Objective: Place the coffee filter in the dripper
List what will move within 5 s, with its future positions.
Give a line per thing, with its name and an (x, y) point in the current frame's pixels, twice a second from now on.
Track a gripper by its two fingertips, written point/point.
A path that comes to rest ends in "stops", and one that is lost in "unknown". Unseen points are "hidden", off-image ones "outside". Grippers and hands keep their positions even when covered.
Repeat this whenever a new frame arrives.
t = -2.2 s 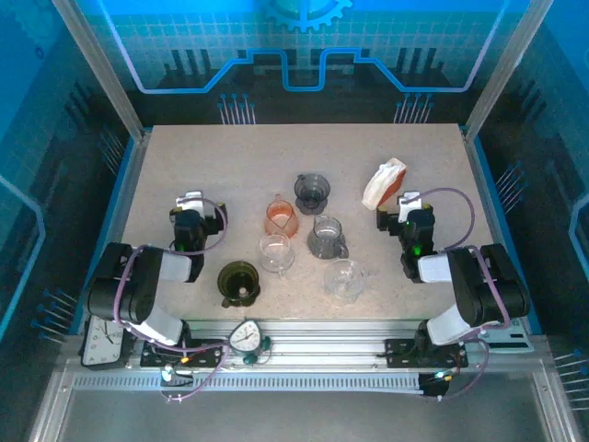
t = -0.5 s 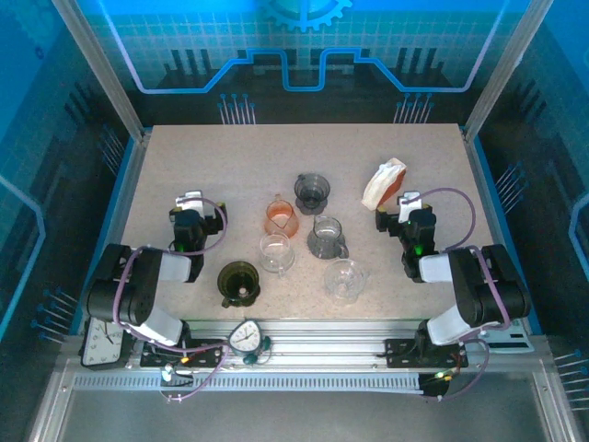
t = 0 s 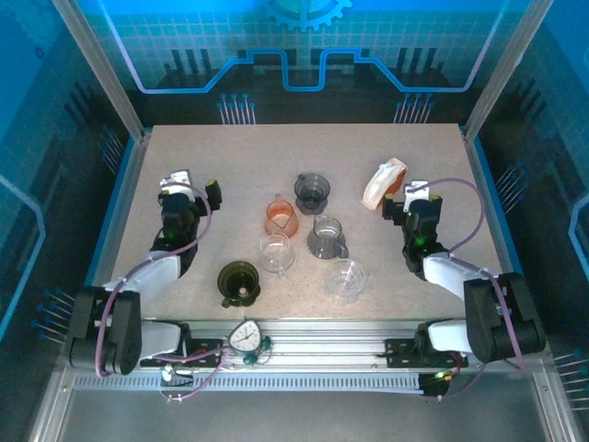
clear glass server: (276, 255) (276, 255) (276, 255) (280, 259) (284, 262) (298, 278) stops
clear coffee dripper: (345, 281) (345, 281) (345, 281) (345, 281) (345, 281) (345, 281) (345, 281) (345, 281) (346, 283) (330, 275) (315, 267)
robot's left gripper: (176, 189)/(209, 183) (180, 184)/(203, 163) (222, 198)/(241, 185) (255, 231)/(276, 227) (274, 243)/(291, 243) (291, 260)/(309, 262) (274, 240)/(303, 243) (267, 242)/(297, 245) (265, 244)/(295, 247) (259, 243)/(289, 246) (234, 234)/(267, 236)
robot's right gripper: (393, 195)/(427, 196) (401, 191)/(433, 203) (370, 216)/(401, 221) (353, 230)/(384, 229) (354, 232)/(386, 231) (354, 234)/(386, 234) (358, 259)/(383, 258) (357, 277)/(376, 278) (360, 279)/(367, 279) (363, 270)/(365, 270) (325, 246)/(327, 246)

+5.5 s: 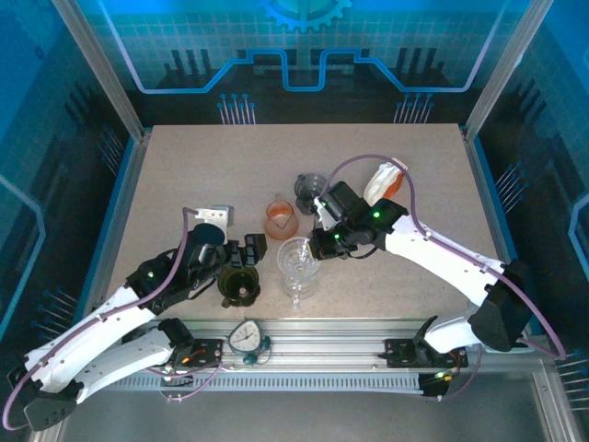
orange and white filter pack: (385, 183) (385, 183) (385, 183) (385, 183) (385, 183) (385, 183) (385, 184) (386, 184) (389, 185) (393, 187) (396, 188)
white paper coffee filter: (382, 182) (382, 182) (382, 182) (382, 182) (382, 182) (382, 182) (383, 183) (384, 183) (388, 185) (394, 187) (399, 189)
robot's right gripper: (313, 252)/(315, 252) (308, 254)/(320, 252) (324, 231)/(345, 227) (382, 189)/(398, 194) (388, 188)/(401, 193) (384, 190)/(396, 195) (382, 186)/(392, 190) (384, 187)/(393, 190) (394, 189)/(403, 191) (409, 187)/(419, 189) (398, 173)/(408, 176)

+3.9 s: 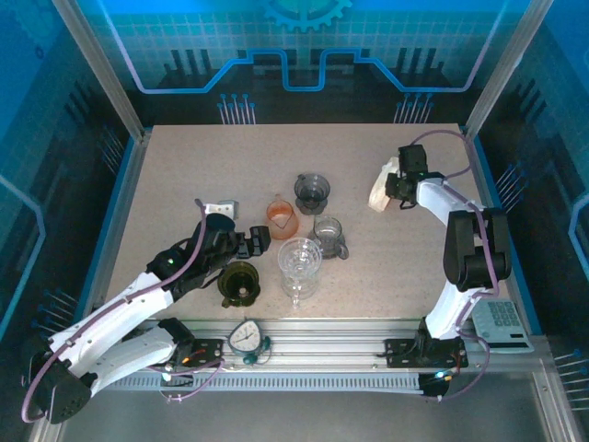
white paper coffee filter: (387, 184) (393, 186) stops
robot's right gripper: (392, 188)/(401, 190) (408, 188)/(417, 190) (405, 177)/(415, 180) (384, 175)/(391, 176) (387, 178)/(393, 178) (391, 179)/(391, 179) (390, 171)/(391, 171) (386, 173)/(393, 174) (385, 172)/(393, 173) (389, 175)/(397, 176) (393, 177)/(400, 178)

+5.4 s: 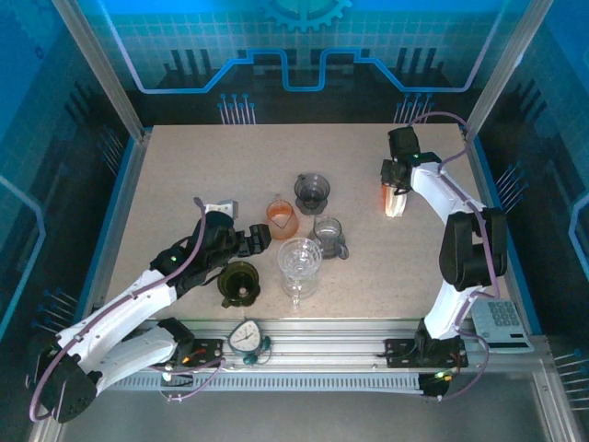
white paper coffee filter: (396, 189) (396, 189) (397, 188) (402, 188) (391, 194) (348, 219) (314, 245) (310, 248) (306, 251) (300, 254) (298, 254)
robot's left gripper: (235, 235)/(265, 231) (235, 236)/(265, 232) (235, 236)/(265, 232) (234, 236)/(264, 232) (236, 237)/(266, 232) (241, 241)/(270, 236) (239, 243)/(267, 239) (239, 242)/(266, 239) (240, 242)/(267, 237) (241, 242)/(268, 237) (262, 242)/(281, 240)
robot's right gripper: (392, 178)/(399, 179) (395, 179)/(397, 180) (397, 177)/(397, 177) (403, 175)/(403, 175) (403, 175)/(404, 175) (349, 218)/(350, 218) (321, 236)/(321, 236) (304, 242)/(305, 241) (293, 249)/(293, 249) (286, 253)/(301, 241) (314, 252)/(330, 242)

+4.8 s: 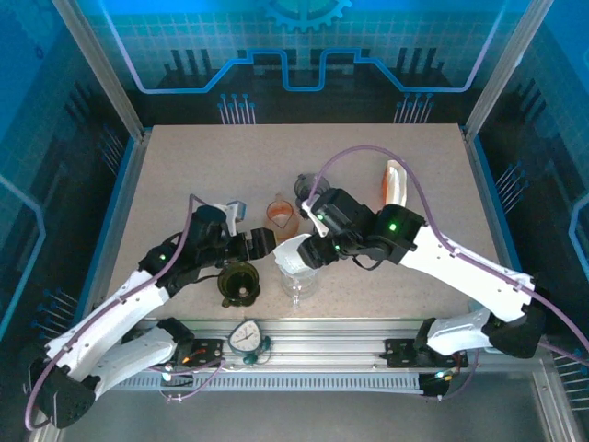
robot's left gripper: (253, 243)/(275, 239) (270, 245)/(281, 243) (273, 249)/(283, 247) (271, 249)/(283, 247) (270, 255)/(278, 254) (270, 256)/(280, 255) (271, 257)/(281, 256) (271, 252)/(283, 251) (274, 254)/(283, 253) (269, 254)/(281, 252) (273, 257)/(283, 256)
robot's right gripper: (305, 251)/(324, 238) (317, 247)/(324, 243) (316, 247)/(319, 246) (316, 248)/(318, 247) (315, 249)/(318, 246) (303, 256)/(322, 243) (300, 262)/(319, 249) stops

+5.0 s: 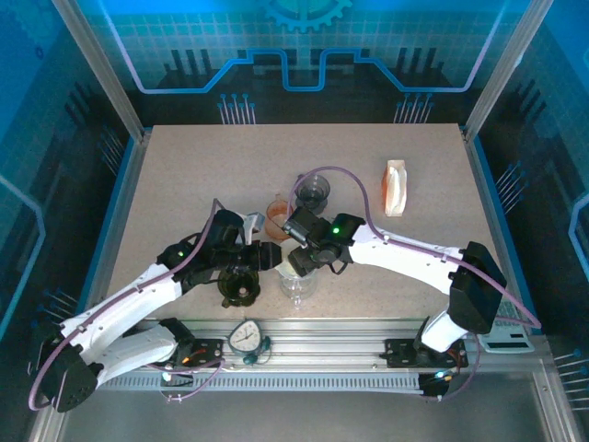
robot's left gripper: (273, 257)/(283, 256) (277, 259)/(282, 259) (278, 260)/(282, 260) (276, 261)/(284, 260) (276, 260)/(282, 260) (277, 261)/(281, 260) (275, 262)/(282, 261) (271, 259)/(283, 259) (254, 249)/(268, 245) (237, 249)/(251, 240) (233, 253)/(249, 242)
robot's right gripper: (301, 262)/(319, 250) (301, 262)/(319, 250) (300, 251)/(321, 238) (297, 259)/(317, 246) (297, 261)/(317, 248) (298, 255)/(319, 242) (326, 242)/(350, 231) (341, 255)/(364, 246) (339, 282)/(359, 273) (322, 299)/(337, 290) (310, 297)/(321, 289)

